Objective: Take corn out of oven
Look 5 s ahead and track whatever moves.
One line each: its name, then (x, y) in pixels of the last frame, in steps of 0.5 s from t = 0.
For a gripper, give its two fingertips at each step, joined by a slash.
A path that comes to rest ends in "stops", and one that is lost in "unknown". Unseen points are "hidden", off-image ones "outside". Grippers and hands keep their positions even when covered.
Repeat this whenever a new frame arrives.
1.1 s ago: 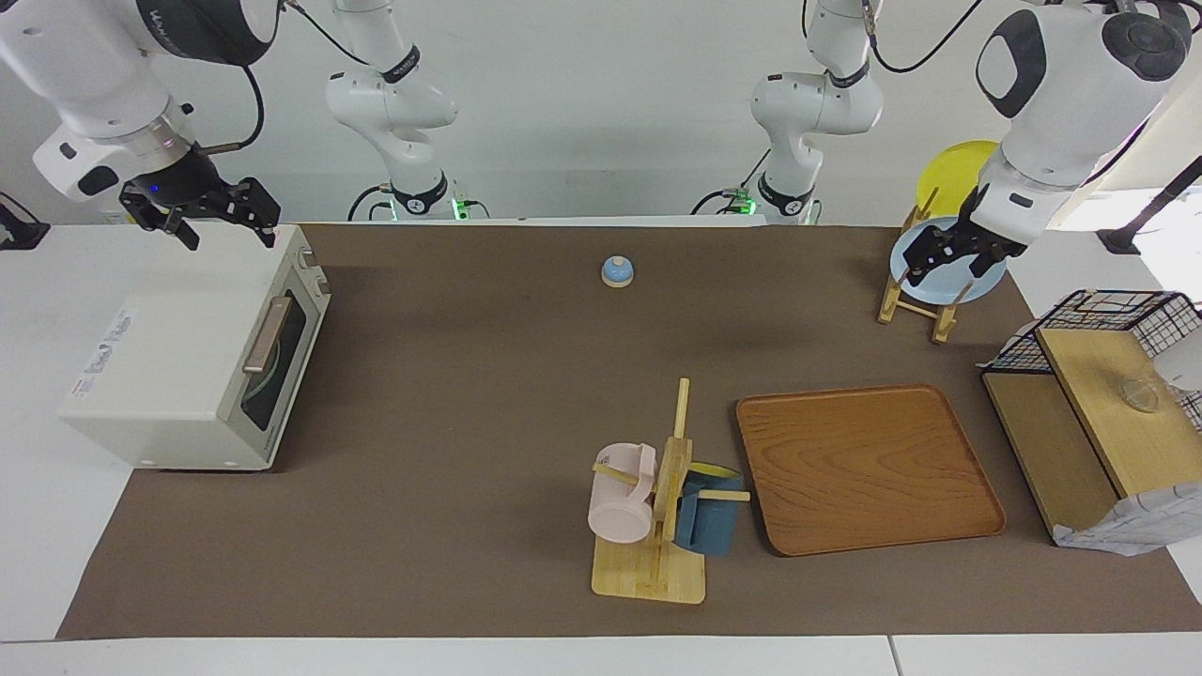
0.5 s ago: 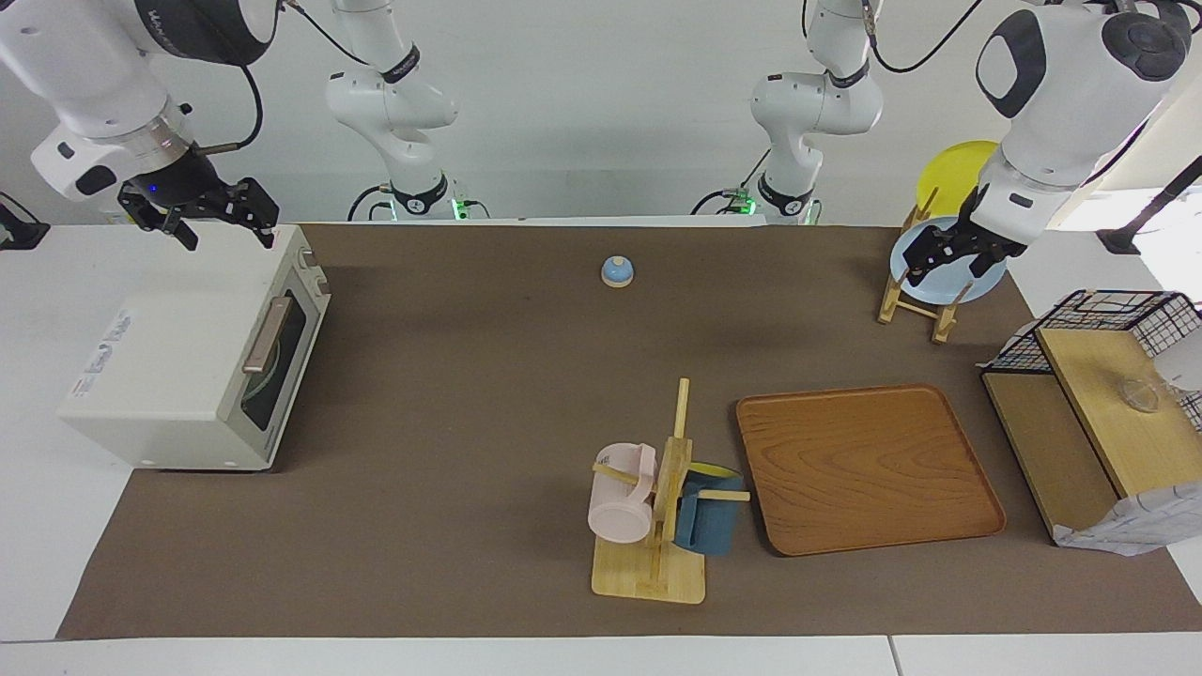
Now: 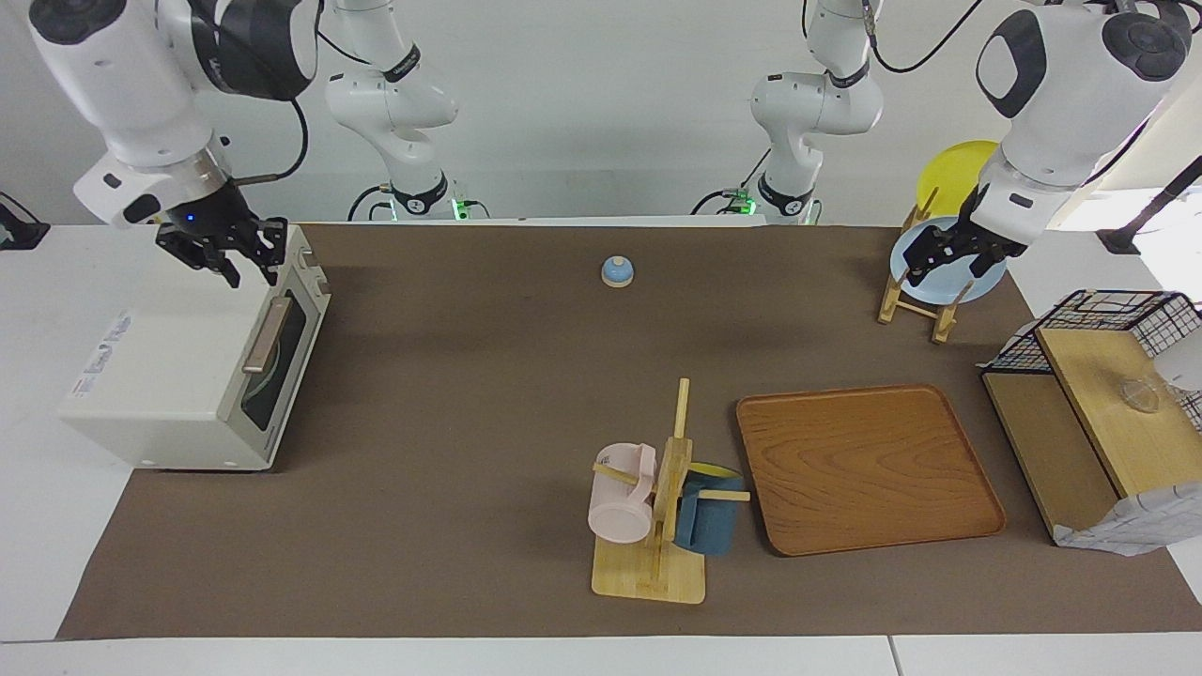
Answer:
oven door with glass window: (280, 362) (280, 362) (283, 366) (307, 379) (340, 389) stops
pale green plate: hidden hidden hidden (262, 364) (282, 368) (285, 369) (283, 373) (303, 374) (463, 357) (623, 368) (636, 379)
yellow corn cob: hidden hidden hidden (253, 366) (290, 361) (296, 366) (295, 370) (314, 372) (454, 364) (619, 370) (635, 383)
robot's right gripper: (235, 284)/(271, 282) (261, 319)/(262, 319) (284, 333)/(285, 333) (357, 361)/(358, 361) (421, 386)/(425, 387) (330, 369)/(366, 375) (331, 373)/(361, 374) (344, 372)/(345, 372) (540, 334)/(542, 335) (684, 376)/(687, 376) (630, 371)/(662, 374)

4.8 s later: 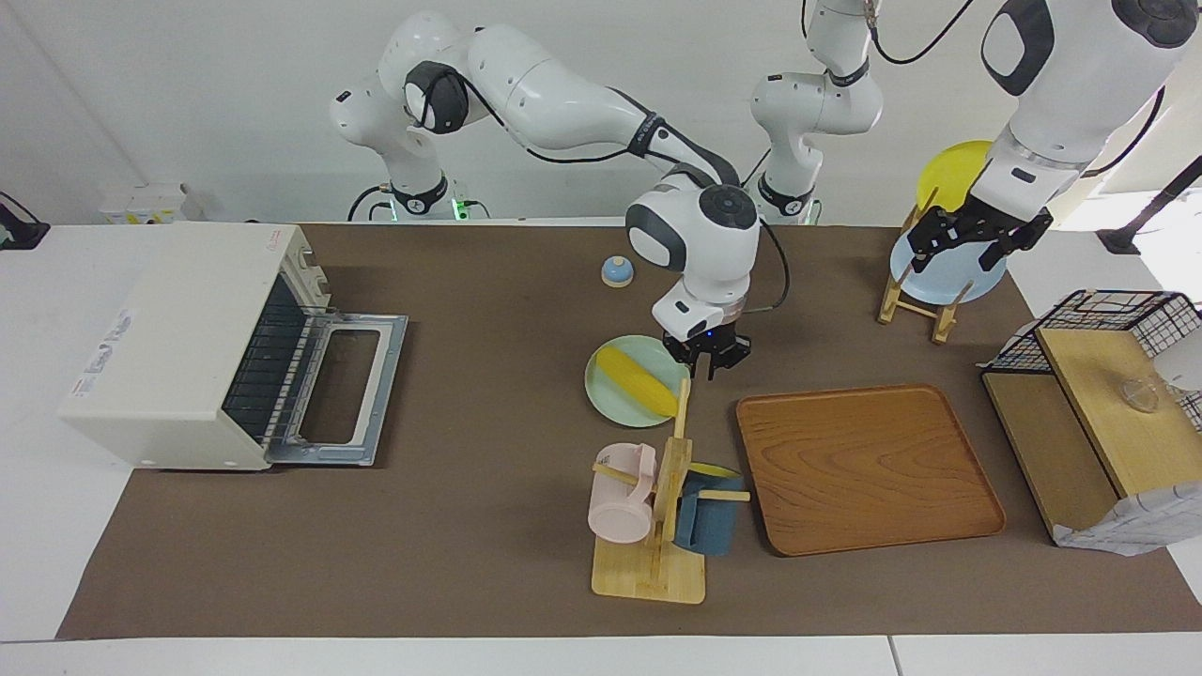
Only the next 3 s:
oven door with glass window: (340, 389) (340, 389) (340, 389) (329, 384) (296, 371) (278, 362) (280, 362)
yellow corn cob: (637, 381) (631, 387) (631, 387) (637, 385) (654, 382) (732, 393) (832, 413)
robot's left gripper: (923, 266)/(986, 262) (852, 280)/(908, 268) (672, 339)/(708, 314) (640, 400)/(672, 373) (631, 398)/(651, 381) (718, 404)/(740, 388) (866, 448)/(895, 444)
robot's right gripper: (690, 377)/(710, 379) (492, 379)/(496, 380) (411, 394)/(412, 394) (393, 390)/(394, 390) (350, 356)/(352, 356) (237, 300)/(277, 297) (207, 231)/(280, 224)

